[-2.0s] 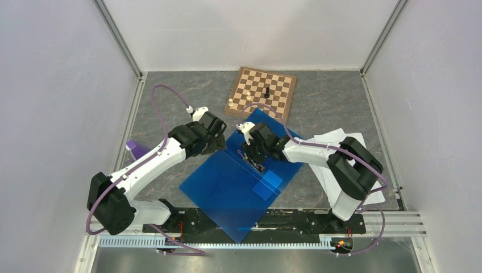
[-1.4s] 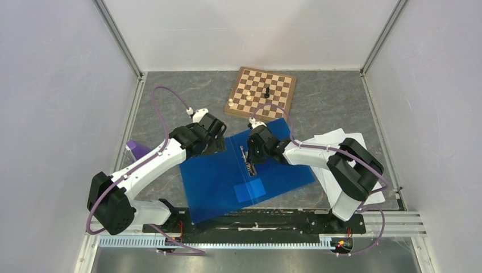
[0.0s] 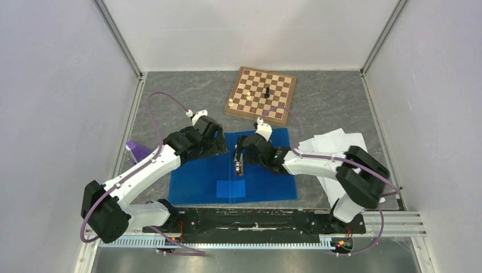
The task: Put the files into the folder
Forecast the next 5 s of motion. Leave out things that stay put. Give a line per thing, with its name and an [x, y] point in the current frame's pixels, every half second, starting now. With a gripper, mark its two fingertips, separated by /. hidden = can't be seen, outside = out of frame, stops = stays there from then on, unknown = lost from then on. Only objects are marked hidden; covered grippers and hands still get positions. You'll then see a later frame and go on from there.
stack of white papers: [343, 167] [343, 167] [343, 167] [344, 167] [345, 167] [346, 167] [346, 167] [332, 163] [326, 157] stops
robot's left gripper: [206, 153]/[225, 148] [249, 157]/[268, 157] [290, 167]/[308, 169] [299, 167]/[317, 169] [299, 168]/[317, 171] [299, 169]/[317, 172] [299, 169]/[317, 172] [299, 163]/[317, 166] [299, 149]/[317, 151] [290, 148]/[308, 151] [288, 152]/[307, 153]
robot's right gripper: [235, 153]/[253, 156] [308, 130]/[327, 141] [359, 143]/[373, 161] [364, 154]/[375, 174] [368, 153]/[378, 174] [374, 154]/[383, 174] [370, 157]/[380, 177] [355, 153]/[365, 172] [341, 153]/[352, 171] [341, 154]/[353, 171] [344, 155]/[358, 172]

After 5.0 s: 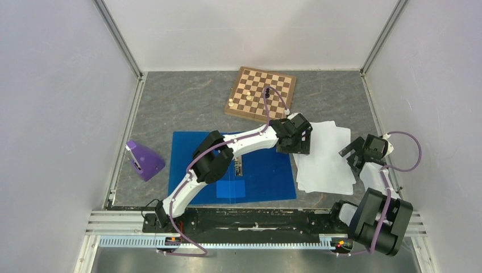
stack of white papers: [324, 157] [324, 157] [324, 157] [325, 156] [325, 157] [322, 152] [319, 150] [318, 149] [316, 144] [306, 115] [287, 117]
robot's left gripper: [288, 152]/[307, 153] [290, 152]/[308, 153] [293, 151]/[311, 151] [298, 151]/[315, 151] [305, 153]/[312, 153] [300, 148]/[314, 148] [299, 146]/[315, 146] [310, 149]/[317, 149] [314, 144]/[314, 144] [309, 106]/[309, 106] [285, 116]/[285, 116]
robot's right gripper: [344, 155]/[359, 171] [342, 147]/[358, 161] [339, 144]/[354, 157] [329, 141]/[344, 153] [327, 140]/[342, 152] [325, 140]/[340, 151] [322, 139]/[337, 150] [319, 139]/[334, 149] [321, 139]/[336, 150] [321, 105]/[335, 112] [297, 107]/[305, 107]

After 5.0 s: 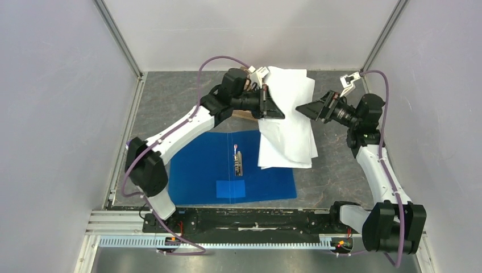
stack of white papers: [287, 118] [280, 121] [274, 123] [267, 133] [271, 152] [275, 160] [275, 152] [270, 129] [263, 106] [261, 97] [262, 97]
robot's left gripper: [285, 116]/[285, 116] [274, 121]/[274, 121] [272, 121]/[272, 121] [245, 131]/[255, 131] [240, 143]/[243, 143] [258, 162]/[258, 162] [255, 168]/[255, 168] [240, 129]/[251, 127] [227, 99]/[234, 100] [232, 89]/[232, 97] [234, 89]/[231, 98]
robot's right gripper: [297, 108]/[305, 108] [289, 125]/[290, 122] [277, 130]/[277, 129] [269, 137]/[269, 137] [283, 161]/[283, 161] [286, 162]/[286, 162] [285, 162]/[286, 162] [277, 136]/[277, 136] [270, 108]/[270, 108] stops

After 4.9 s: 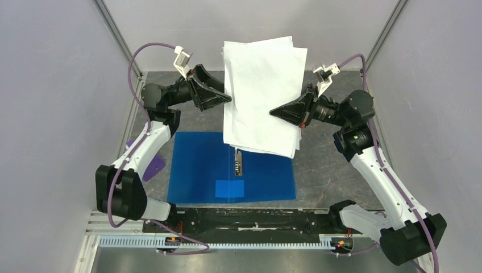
stack of white papers: [263, 97] [261, 95] [260, 100] [269, 122] [277, 131] [275, 137] [272, 139] [271, 141] [274, 143] [275, 143] [273, 136]
robot's left gripper: [233, 89]/[231, 98] [239, 92]/[235, 102] [241, 96]/[241, 96] [255, 117]/[255, 117] [262, 127]/[262, 127] [260, 134]/[263, 138] [254, 136]/[261, 143] [256, 135]/[263, 142] [261, 139]/[266, 144] [262, 138]/[268, 144] [270, 139]/[270, 139]
robot's right gripper: [271, 110]/[271, 110] [270, 109]/[270, 109] [272, 109]/[272, 109] [273, 132]/[280, 124] [279, 130]/[289, 121] [279, 137]/[288, 127] [279, 141]/[286, 130] [275, 145]/[283, 135] stops

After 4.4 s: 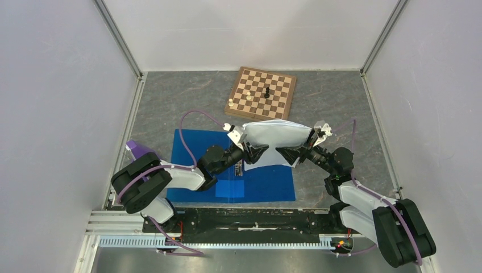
stack of white papers: [275, 143] [273, 137] [272, 131] [271, 127] [270, 128] [267, 138] [268, 157] [267, 157] [266, 156] [267, 158] [268, 160]
robot's left gripper: [262, 138]/[268, 145] [270, 139]/[270, 139] [263, 123]/[263, 123] [260, 126]/[260, 126] [260, 127]/[260, 127] [245, 132]/[252, 134] [231, 147]/[240, 147] [225, 153]/[225, 153] [230, 158]/[230, 158] [235, 160]/[235, 160] [237, 163]/[237, 163]
robot's right gripper: [276, 147]/[284, 137] [276, 148]/[284, 137] [276, 136]/[282, 123] [279, 133]/[280, 128] [280, 128]/[280, 128] [274, 135]/[274, 135] [277, 154]/[277, 154] [276, 153]/[276, 153] [274, 153]/[274, 153] [274, 153]/[274, 153] [280, 156]/[280, 156]

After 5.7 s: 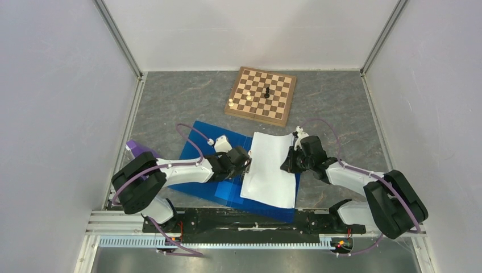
blue folder: [238, 171] [244, 169] [245, 166] [245, 163] stops
stack of white papers: [270, 170] [270, 153] [274, 151] [278, 151] [280, 150] [280, 149] [284, 146] [290, 143] [290, 145] [287, 148] [285, 149]
robot's right gripper: [281, 167]/[281, 167] [278, 149]/[279, 149] [282, 144]/[282, 144] [286, 146]/[286, 146] [288, 144]/[288, 144] [288, 146]/[289, 146] [292, 144]/[292, 144] [300, 143]/[300, 143] [298, 145]/[298, 145] [297, 149]/[297, 149] [297, 150]/[297, 150]

